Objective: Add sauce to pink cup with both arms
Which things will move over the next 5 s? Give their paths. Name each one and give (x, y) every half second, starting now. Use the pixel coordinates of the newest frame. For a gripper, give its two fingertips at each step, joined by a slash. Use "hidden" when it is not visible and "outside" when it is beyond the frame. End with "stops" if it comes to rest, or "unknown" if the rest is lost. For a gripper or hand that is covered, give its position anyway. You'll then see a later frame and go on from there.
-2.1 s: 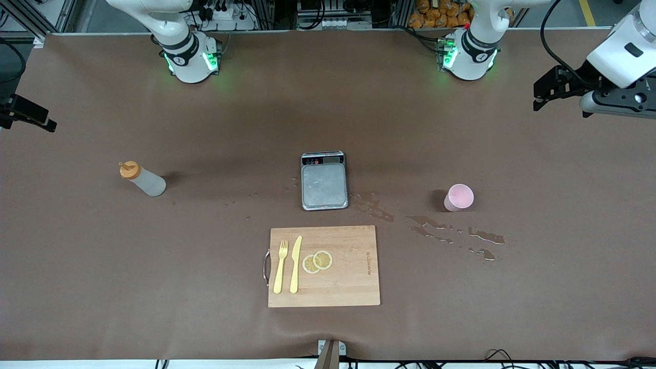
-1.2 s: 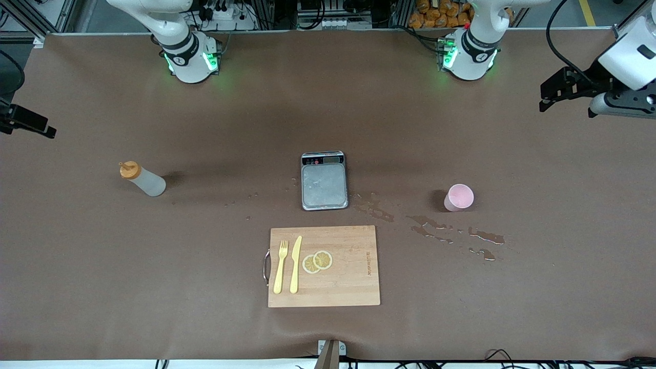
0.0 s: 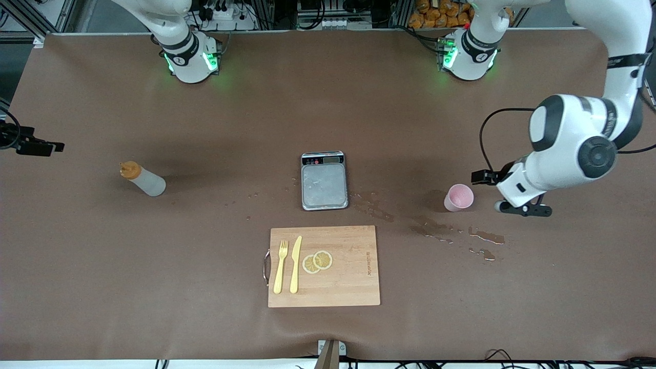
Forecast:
pink cup: (458, 198) (458, 198) (459, 198) (459, 199) (448, 195) (411, 181) (374, 167) (334, 163) (325, 170) (318, 175) (318, 175)
sauce bottle with orange cap: (145, 179) (145, 179) (145, 179) (145, 179) (145, 179) (146, 180) (146, 180) (147, 180) (147, 182) (151, 182) (161, 179)
robot's left gripper: (475, 182)/(505, 185) (465, 190)/(493, 194) (460, 194)/(486, 198) (464, 197)/(471, 198) (472, 202)/(473, 203) (452, 191)/(453, 191) (392, 168)/(393, 168) (344, 162)/(346, 162) (333, 177)/(334, 177) (328, 175)/(329, 175) (324, 177)/(333, 176)
robot's right gripper: (34, 132)/(62, 146) (65, 143)/(82, 162) (96, 159)/(101, 181) (110, 165)/(112, 188) (126, 168)/(128, 191) (140, 171)/(144, 194) (145, 173)/(148, 188) (147, 175)/(149, 185) (145, 176)/(148, 186) (147, 177)/(153, 188) (159, 172)/(166, 183)

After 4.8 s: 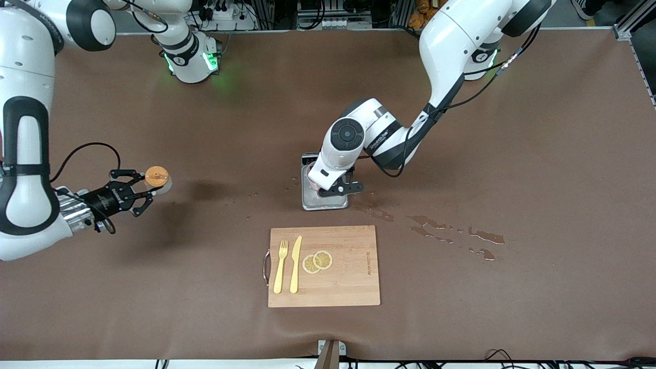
sauce bottle with orange cap: (158, 180) (168, 177) (188, 172) (216, 167) (235, 161) (241, 159) (242, 159) (244, 158) (211, 159) (174, 161) (141, 163)
robot's left gripper: (327, 176)/(330, 175) (315, 177)/(339, 175) (348, 188)/(379, 180) (448, 194)/(483, 188) (495, 183)/(532, 179) (529, 158)/(571, 156) (542, 137)/(586, 137) (540, 135)/(584, 135) (537, 133)/(580, 133) (537, 131)/(580, 132) (548, 130)/(592, 129)
robot's right gripper: (156, 173)/(162, 185) (165, 170)/(171, 182) (186, 165)/(192, 177) (209, 159)/(214, 171) (229, 151)/(231, 162) (238, 145)/(238, 157) (235, 146)/(234, 157) (235, 146)/(235, 157) (217, 152)/(219, 163) (169, 154)/(176, 165) (136, 158)/(144, 167)

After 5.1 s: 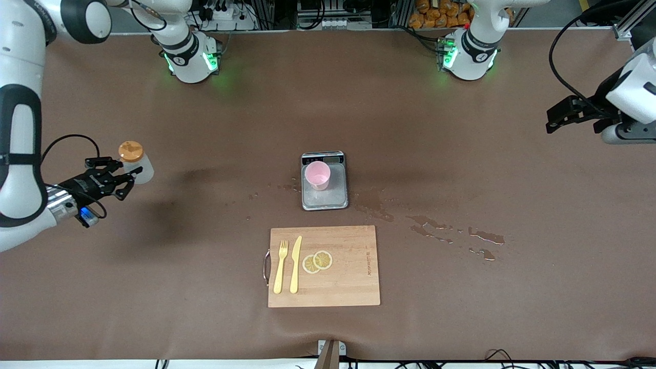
sauce bottle with orange cap: (137, 163) (142, 175) stops
robot's left gripper: (550, 130)/(593, 129) (556, 126)/(600, 125) (540, 120)/(584, 121) (544, 115)/(589, 117) stops
robot's right gripper: (134, 159)/(142, 167) (139, 173)/(146, 179) (140, 172)/(146, 179) (132, 171)/(145, 186) (107, 172)/(124, 191) (86, 171)/(109, 189) (78, 161)/(107, 174) (44, 151)/(78, 153) (43, 125)/(82, 124) (34, 137)/(76, 136) (33, 142)/(76, 142)

